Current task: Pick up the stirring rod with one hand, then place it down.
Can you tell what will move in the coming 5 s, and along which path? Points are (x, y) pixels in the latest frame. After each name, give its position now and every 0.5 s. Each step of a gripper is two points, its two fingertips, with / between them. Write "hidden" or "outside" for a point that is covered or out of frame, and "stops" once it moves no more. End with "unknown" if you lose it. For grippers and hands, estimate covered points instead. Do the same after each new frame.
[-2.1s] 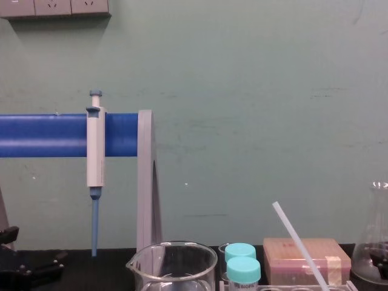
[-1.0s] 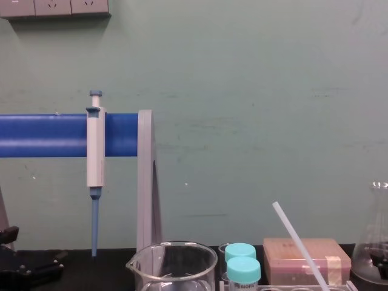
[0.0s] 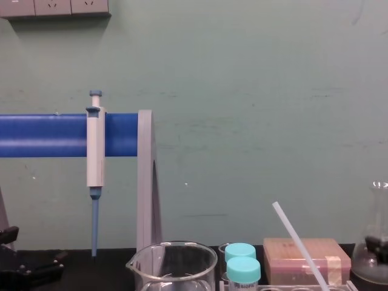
translucent white stirring rod: (318, 277) (318, 277) (318, 277) (318, 277) (319, 277) (319, 277) (321, 259) (328, 213) (334, 167) (348, 124) (351, 119)
right black gripper: (367, 244)/(387, 236) (333, 222)/(366, 208) (291, 241)/(323, 223) (276, 256)/(305, 237) (280, 253)/(301, 240) (284, 251)/(297, 242) (291, 229)/(299, 224) (303, 178)/(311, 174) (315, 127)/(322, 124) (330, 86)/(338, 83) (334, 81)/(341, 78)

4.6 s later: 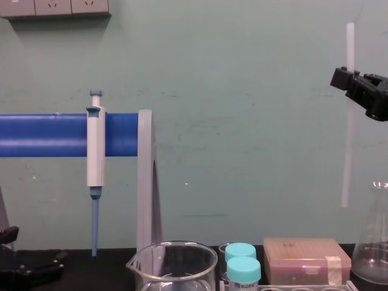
translucent white stirring rod: (351, 115) (351, 119) (352, 124) (351, 127) (350, 127) (350, 128) (349, 129) (349, 131) (347, 150) (346, 180) (344, 210)
right black gripper: (333, 78)/(341, 75) (334, 82)/(341, 79) (334, 86)/(341, 83) (334, 89)/(341, 86) (333, 90)/(340, 86) (332, 90)/(339, 87) (332, 92)/(339, 88) (331, 93)/(339, 90) (329, 113)/(337, 109) (327, 144)/(334, 140) (324, 176)/(331, 171)

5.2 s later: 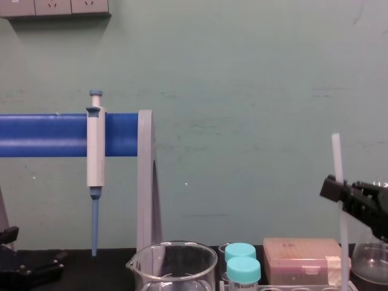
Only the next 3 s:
translucent white stirring rod: (344, 222) (343, 250) (340, 268) (334, 271) (322, 276) stops
right black gripper: (323, 189)/(330, 183) (322, 217)/(328, 211) (320, 235)/(326, 229) (317, 240)/(326, 230) (311, 245)/(325, 226) (327, 214)/(355, 196) (363, 242)/(379, 231)

